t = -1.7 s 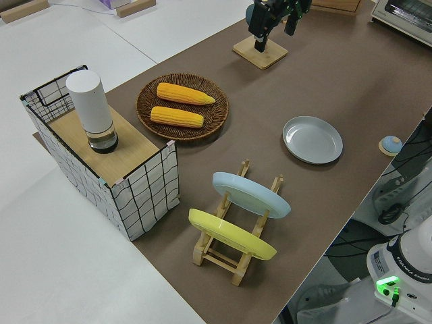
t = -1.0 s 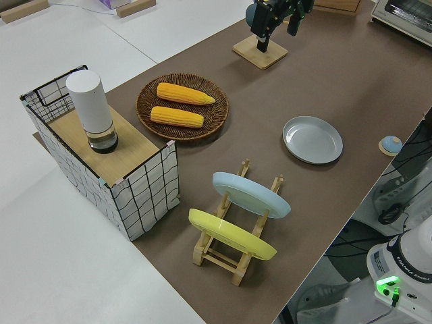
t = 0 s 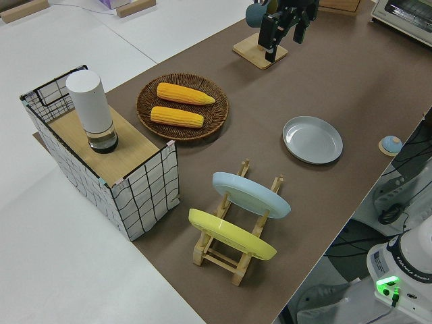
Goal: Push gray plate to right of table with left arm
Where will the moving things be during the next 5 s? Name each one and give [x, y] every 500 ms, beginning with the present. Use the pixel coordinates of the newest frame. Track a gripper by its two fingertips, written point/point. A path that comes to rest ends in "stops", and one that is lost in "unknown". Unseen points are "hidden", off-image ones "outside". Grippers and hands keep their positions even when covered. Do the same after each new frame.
gray plate: [313, 140] [313, 140] [313, 140] [313, 140] [313, 140] [313, 140] [312, 139] [311, 138] [310, 137] [314, 131] [322, 121]
black robot gripper: [270, 61]/[298, 43] [277, 82]/[302, 63] [283, 102]/[306, 83] [288, 119]/[310, 99] [289, 129]/[310, 109] [286, 146]/[308, 124] [286, 157]/[305, 137] [288, 156]/[301, 142] [291, 154]/[297, 148] [298, 147]/[301, 144] [307, 138]/[310, 135]

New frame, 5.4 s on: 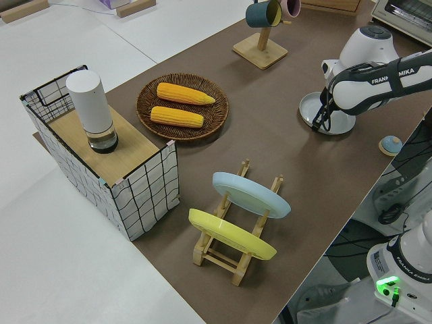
gray plate: [327, 113] [344, 98] [353, 89] [358, 84] [363, 78] stops
black robot gripper: [315, 130]/[317, 128] [333, 115]/[335, 112] [343, 106]/[346, 103] [350, 100]/[352, 97] [356, 95]/[359, 92] [358, 94]/[363, 87] [358, 94]/[368, 83] [358, 95]/[372, 79] [346, 85]/[360, 69] [329, 79]/[345, 62] [311, 75]/[328, 58]

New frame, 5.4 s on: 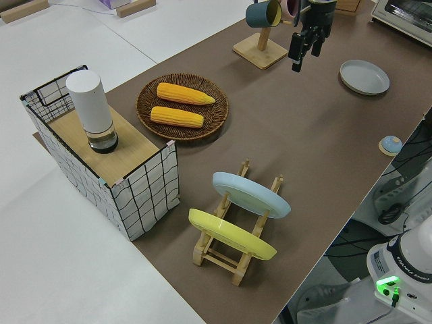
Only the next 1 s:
black robot gripper: [296, 72]/[315, 55] [278, 68]/[302, 51] [262, 65]/[291, 48]

